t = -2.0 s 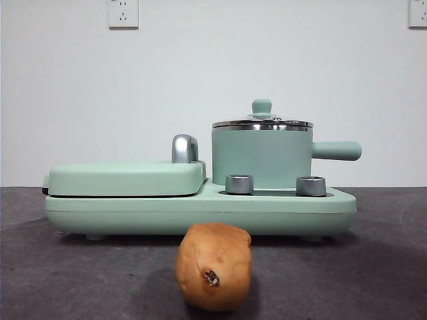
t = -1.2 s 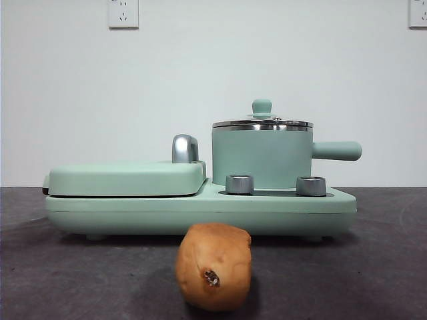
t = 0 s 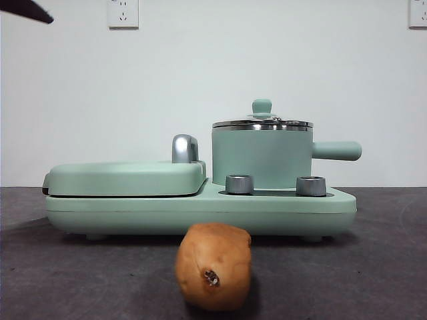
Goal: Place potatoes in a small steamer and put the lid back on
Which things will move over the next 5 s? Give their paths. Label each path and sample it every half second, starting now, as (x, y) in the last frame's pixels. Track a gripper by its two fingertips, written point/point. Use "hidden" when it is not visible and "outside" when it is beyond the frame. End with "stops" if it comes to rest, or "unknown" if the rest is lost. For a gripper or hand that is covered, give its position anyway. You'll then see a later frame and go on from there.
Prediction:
glass lid with green knob: (262, 118) (262, 118) (262, 118) (262, 118) (262, 118) (262, 118) (263, 117) (256, 87) (224, 58) (173, 62) (137, 63)
left gripper: (53, 21)/(87, 0) (65, 41)/(101, 0) (127, 40)/(170, 3) (187, 61)/(235, 21) (226, 82)/(275, 59) (245, 111)/(288, 99) (253, 111)/(277, 105) (248, 79)/(266, 74) (215, 47)/(233, 42) (166, 50)/(183, 47) (131, 51)/(148, 49)
right gripper: outside outside outside outside outside outside outside outside outside (179, 84)/(274, 127) (155, 155)/(264, 184)

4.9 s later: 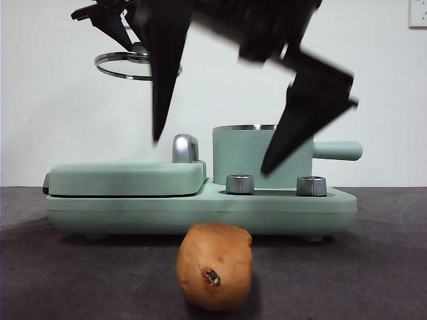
orange-brown potato: (213, 267) (214, 267) (219, 263) (219, 167) (237, 95) (264, 87) (264, 131) (264, 137) hidden hidden hidden
glass lid with green knob: (138, 63) (133, 62) (133, 62) (133, 62) (133, 62) (134, 62) (143, 61) (149, 60) (154, 60) (163, 61) (183, 58)
left gripper: (131, 51)/(149, 49) (126, 50)/(144, 49) (126, 50)/(144, 49) (126, 50)/(144, 49) (126, 50)/(144, 49) (128, 50)/(146, 49) (135, 49)/(153, 48) (142, 48)/(160, 47) (147, 47)/(165, 46) (156, 46)/(175, 46) (176, 42)/(195, 43)
right gripper: (155, 143)/(264, 175) (151, 243)/(267, 254) (181, 264)/(253, 259) (189, 168)/(246, 165) (215, 94)/(257, 97) (246, 83)/(279, 90) (248, 127)/(279, 131) (249, 133)/(277, 133) (245, 133)/(281, 135) (251, 98)/(295, 105) (292, 4)/(338, 15)

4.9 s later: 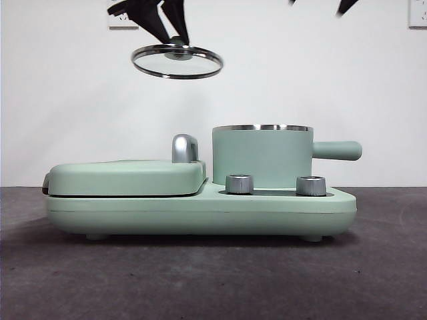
glass lid with green knob: (177, 59) (210, 55) (243, 60) (264, 80) (262, 110) (260, 113) (262, 113) (263, 117) stops
left gripper: (169, 44)/(188, 45) (201, 36)/(222, 37) (234, 41)/(255, 41) (254, 63)/(276, 62) (253, 97)/(274, 96) (252, 104)/(272, 103) (254, 104)/(274, 102) (253, 109)/(274, 107) (248, 112)/(277, 107) (189, 41)/(236, 26) outside

